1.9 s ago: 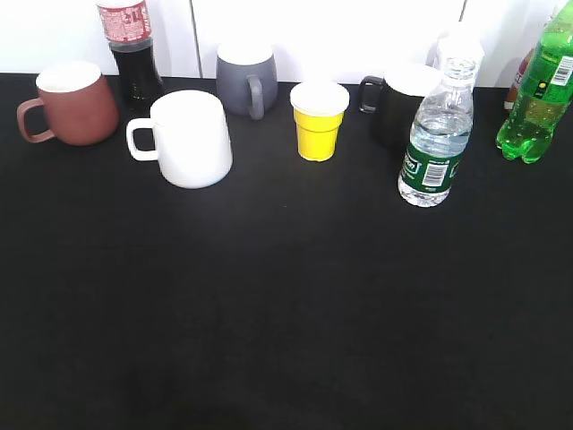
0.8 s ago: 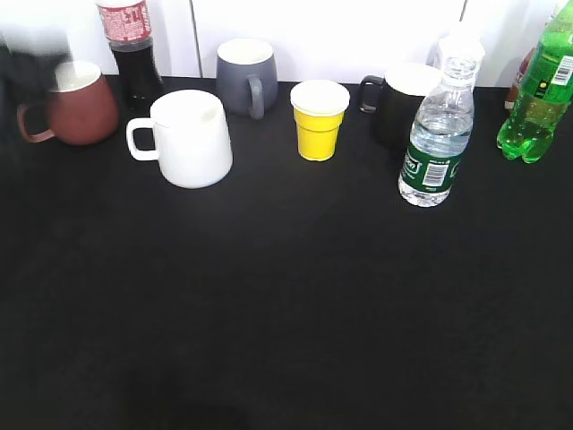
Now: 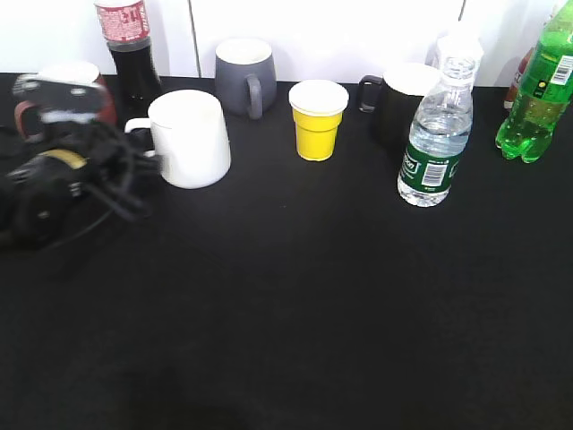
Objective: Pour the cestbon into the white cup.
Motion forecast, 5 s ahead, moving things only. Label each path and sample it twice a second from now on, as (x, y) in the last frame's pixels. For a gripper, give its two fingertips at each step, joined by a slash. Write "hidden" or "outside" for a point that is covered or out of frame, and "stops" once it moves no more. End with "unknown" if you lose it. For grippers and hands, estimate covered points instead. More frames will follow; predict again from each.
white mug: (187, 139) (189, 108) (284, 127) (283, 127) (283, 127) (283, 127) (285, 130) (309, 161) (333, 192) (353, 232) (352, 235)
clear water bottle with green label: (437, 136) (437, 136) (437, 136) (437, 136) (437, 135) (437, 134) (438, 130) (441, 101) (444, 73) (445, 54) (443, 55)
robot's left gripper: (108, 134)/(143, 137) (140, 84)/(145, 84) (249, 82)/(254, 84) (249, 81)/(254, 84) (249, 81)/(254, 84) (249, 81)/(254, 84) (249, 81)/(254, 84) (304, 130)/(308, 133) (331, 139)/(335, 143) (339, 156)/(343, 160) (340, 158)/(343, 162)
robot's right gripper: outside outside outside outside (457, 198)/(504, 187) (403, 168)/(445, 155) (393, 153)/(422, 145) (423, 24)/outside (410, 39)/outside (404, 52)/outside (405, 52)/outside

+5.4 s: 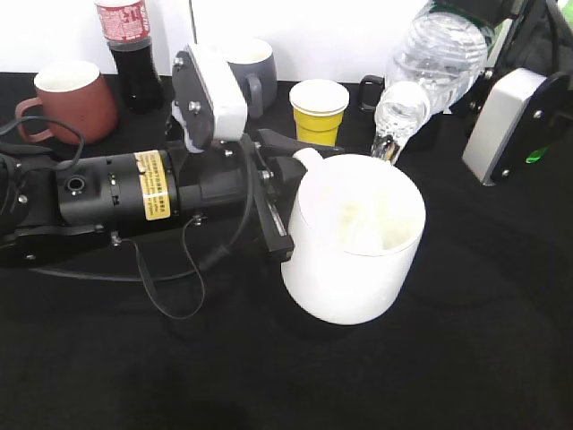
white mug: (352, 237) (351, 241) (350, 214) (236, 120) (176, 85) (201, 123) stops
clear water bottle with green label: (441, 56) (441, 56) (450, 36) (459, 27) (465, 22) (466, 23) (479, 38) (467, 96) (450, 128) stops
robot's left gripper: (340, 159)/(343, 164) (340, 161)/(343, 166) (334, 149)/(337, 153) (208, 49)/(212, 51) (115, 66)/(120, 67) (164, 104)/(169, 105) (127, 123)/(149, 127) (106, 88)/(131, 97) (108, 105)/(133, 115) outside outside
robot's right gripper: (405, 46)/outside (407, 42)/outside (402, 42)/outside (400, 43)/(433, 21) (405, 36)/(439, 16) (405, 36)/(439, 17) (432, 5)/outside (411, 144)/(443, 136) (424, 163)/(473, 151) (547, 124)/outside outside

